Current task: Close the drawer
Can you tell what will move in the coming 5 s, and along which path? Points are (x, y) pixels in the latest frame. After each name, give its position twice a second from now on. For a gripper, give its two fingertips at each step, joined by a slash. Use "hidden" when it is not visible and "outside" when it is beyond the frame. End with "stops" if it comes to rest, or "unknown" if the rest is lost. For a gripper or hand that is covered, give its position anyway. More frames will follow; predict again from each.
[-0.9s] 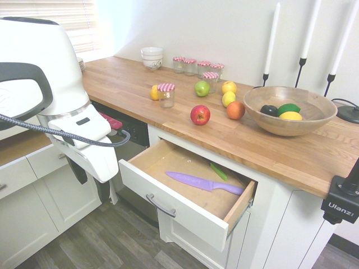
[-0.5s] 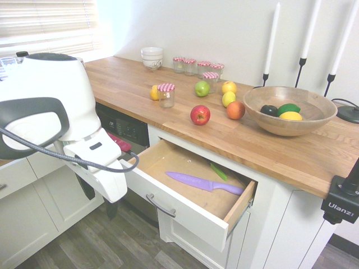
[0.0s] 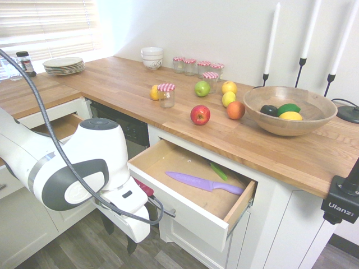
white wooden drawer with metal handle: (186, 189) (186, 189) (186, 189) (186, 189) (186, 189) (186, 189) (191, 185) (197, 180) (200, 175) (202, 173) (204, 171)
gripper: (131, 249)/(113, 232) (142, 262)/(124, 246) (146, 259)/(128, 243) (145, 256)/(133, 245) (148, 243)/(143, 239) (158, 223)/(158, 223) (166, 212)/(166, 212) (175, 200)/(175, 200) (181, 190)/(181, 190) (185, 184)/(185, 184) (189, 179)/(189, 179)

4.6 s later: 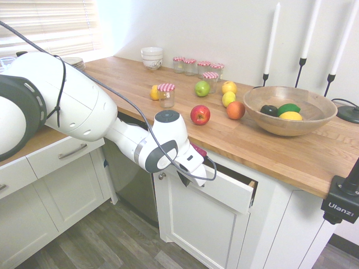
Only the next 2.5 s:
gripper: (186, 182)/(186, 182) (189, 179)/(189, 179) (191, 170)/(191, 170) (180, 185)/(180, 185) (157, 204)/(157, 204) (146, 212)/(146, 211)

